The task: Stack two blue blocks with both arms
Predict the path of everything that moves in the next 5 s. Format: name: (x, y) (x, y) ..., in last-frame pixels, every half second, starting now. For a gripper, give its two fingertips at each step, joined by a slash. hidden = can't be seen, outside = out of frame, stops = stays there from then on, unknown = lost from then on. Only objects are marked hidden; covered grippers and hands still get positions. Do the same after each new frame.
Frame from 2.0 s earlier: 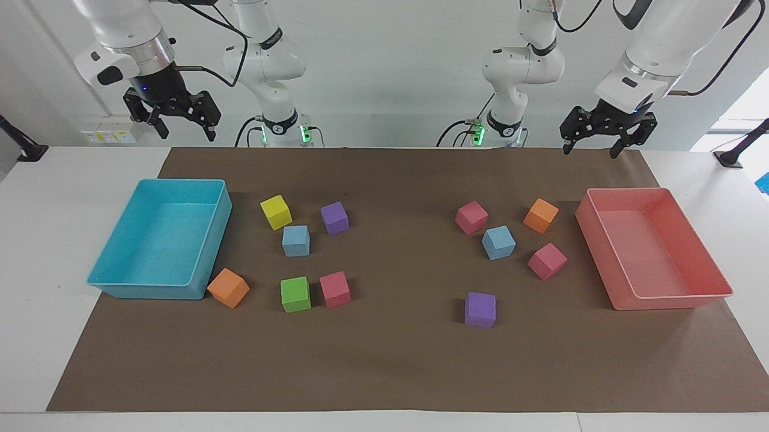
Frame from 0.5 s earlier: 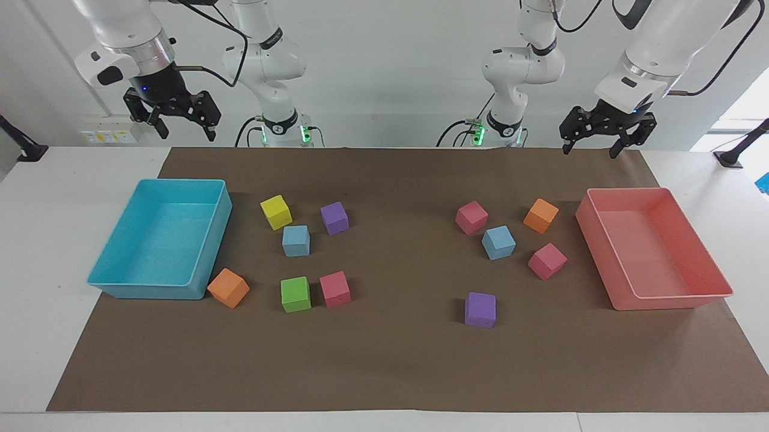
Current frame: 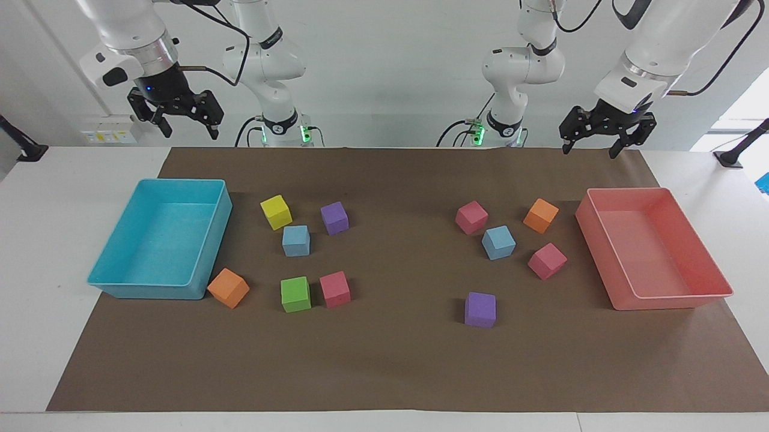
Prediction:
blue block: (296, 241) (296, 241) (296, 241) (296, 241) (296, 241) (296, 241) (295, 242) (290, 240) (281, 231) (278, 224) (331, 230)
robot's right gripper: (171, 135)/(214, 137) (213, 184)/(254, 184) (254, 221)/(291, 222) (271, 231)/(305, 231) (277, 240)/(310, 237) (279, 246)/(311, 243) (284, 247)/(308, 245) (284, 248)/(305, 246) (270, 230)/(293, 228) (279, 229)/(303, 227) (328, 235)/(352, 234)

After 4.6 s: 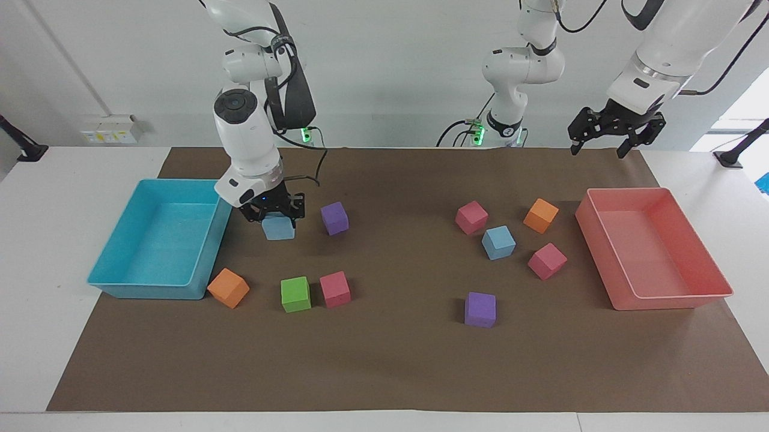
blue block: (278, 224) (337, 231) (380, 241) (400, 245) (411, 247) stops
robot's left gripper: (578, 151)/(621, 153) (578, 151)/(621, 153) (578, 151)/(621, 153) (578, 151)/(621, 153) (578, 151)/(621, 153) (575, 148)/(618, 150) (575, 154)/(618, 157) (568, 164)/(610, 166) (544, 192)/(582, 192) (518, 210)/(553, 209) (495, 235)/(528, 232)
robot's right gripper: (283, 229)/(307, 227) (334, 236)/(357, 235) (377, 247)/(399, 247) (395, 252)/(417, 251) (399, 253)/(420, 252) (398, 253)/(419, 252) (393, 249)/(426, 247) (383, 244)/(418, 242) (377, 244)/(412, 237) (377, 250)/(402, 240) (386, 248)/(388, 247)

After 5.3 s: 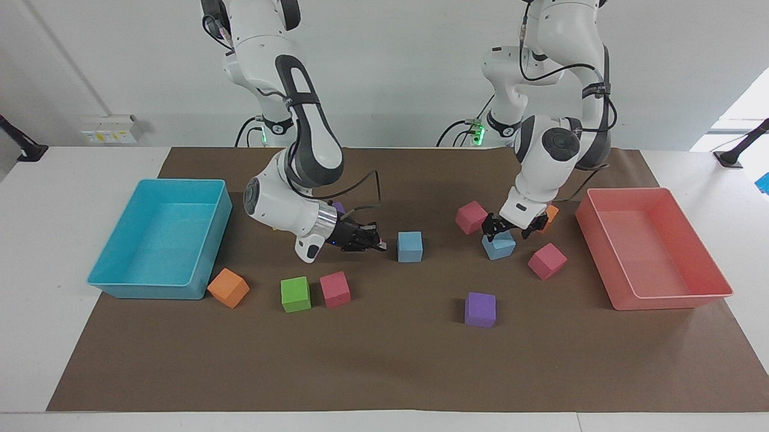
blue block: (499, 242) (499, 242) (499, 242) (497, 244) (487, 242) (457, 237) (429, 233) (418, 232) (411, 232) stops
robot's left gripper: (489, 242)/(520, 239) (486, 244)/(516, 240) (486, 244)/(513, 240) (488, 245)/(506, 242) (486, 244)/(505, 242) (445, 232)/(465, 233) (417, 232)/(437, 234) (406, 229)/(426, 231) stops

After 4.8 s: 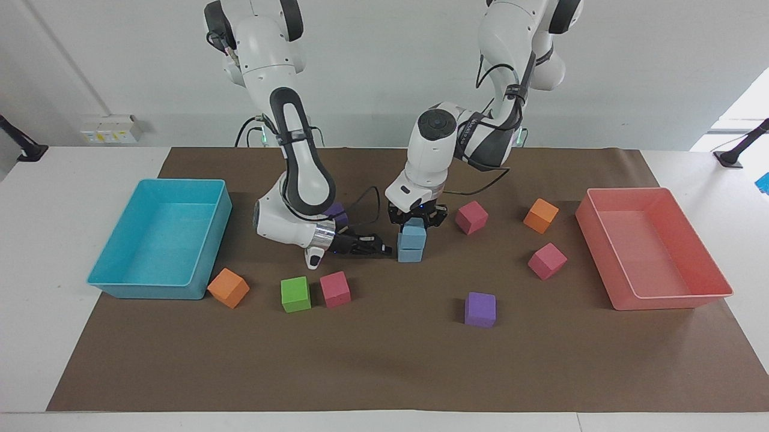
robot's left gripper: (403, 232)/(422, 233) (403, 232)/(423, 233) (401, 231)/(423, 232) (399, 231)/(425, 232) (397, 226)/(430, 228) (433, 195)/(468, 196) (508, 188)/(546, 190) (562, 163)/(604, 165) (564, 151)/(606, 153) (559, 144)/(601, 146) (557, 144)/(599, 146)
robot's right gripper: (390, 253)/(390, 253) (390, 253)/(390, 253) (390, 253)/(390, 253) (390, 253)/(390, 253) (390, 253)/(390, 253) (388, 253)/(388, 253) (363, 254)/(363, 254) (326, 254)/(333, 252) (274, 252)/(306, 245) (228, 232)/(263, 230) (192, 208)/(232, 207)

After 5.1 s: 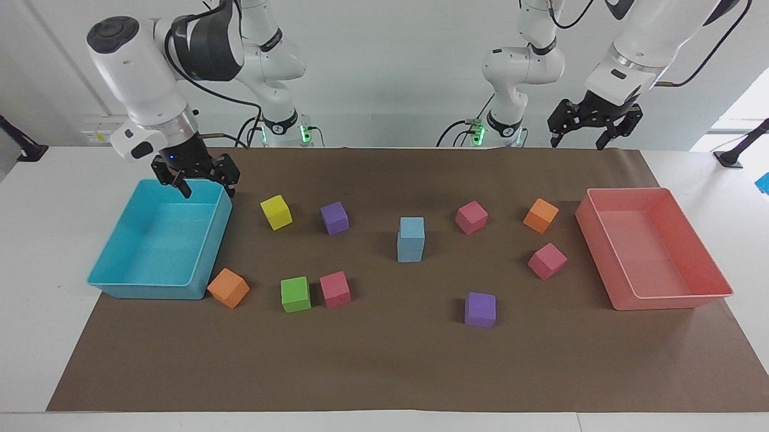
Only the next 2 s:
robot's right gripper: (190, 196)/(230, 196) (168, 151)/(212, 153) (165, 133)/(209, 135) (172, 130)/(216, 131) (173, 131)/(216, 132)

